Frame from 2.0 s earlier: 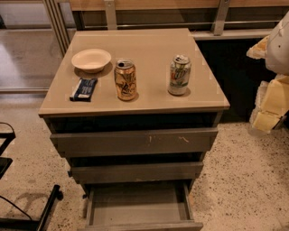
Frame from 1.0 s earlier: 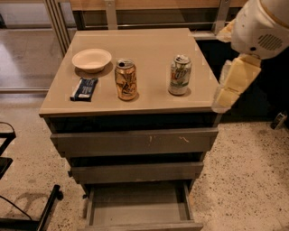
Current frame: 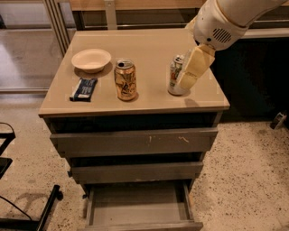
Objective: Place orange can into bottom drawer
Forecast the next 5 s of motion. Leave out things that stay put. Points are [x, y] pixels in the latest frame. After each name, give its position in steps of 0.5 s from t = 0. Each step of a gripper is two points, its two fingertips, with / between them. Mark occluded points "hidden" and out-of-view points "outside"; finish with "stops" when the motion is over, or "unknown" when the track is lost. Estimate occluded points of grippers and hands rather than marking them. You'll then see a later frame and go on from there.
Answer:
robot gripper: [180, 92]/[186, 28] [173, 93]/[181, 29] [160, 91]/[168, 30] [146, 90]/[156, 31] [132, 93]/[142, 41] [125, 93]/[136, 44] [120, 94]/[130, 46] [119, 89]/[128, 52] [118, 82]/[124, 59] [119, 82]/[125, 59] [119, 85]/[125, 60]

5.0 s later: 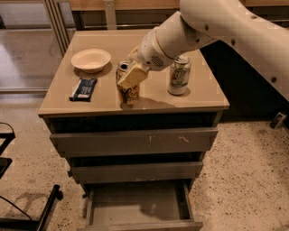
orange soda can: [128, 83] [130, 97] [134, 116] [134, 127] [135, 162] [138, 186] [139, 188] [140, 193] [140, 198] [141, 203] [144, 207]
robot gripper: [119, 85]/[125, 60] [121, 101]/[126, 74] [124, 121]/[129, 92] [125, 133]/[130, 104] [127, 169]/[132, 140] [130, 194]/[134, 168] [132, 197]/[135, 171] [134, 202]/[136, 178] [134, 206]/[136, 184] [136, 210]/[137, 189] [139, 214]/[140, 195]

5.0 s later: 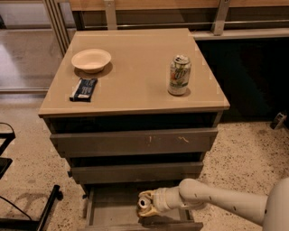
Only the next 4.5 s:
robot gripper: [139, 214]/[140, 195] [139, 215]/[139, 197] [140, 214]/[140, 196] [142, 213]/[142, 195] [143, 212]/[144, 195] [144, 212]/[145, 194] [144, 212]/[145, 194] [145, 213]/[145, 193] [147, 219]/[148, 187] [149, 223]/[149, 184]

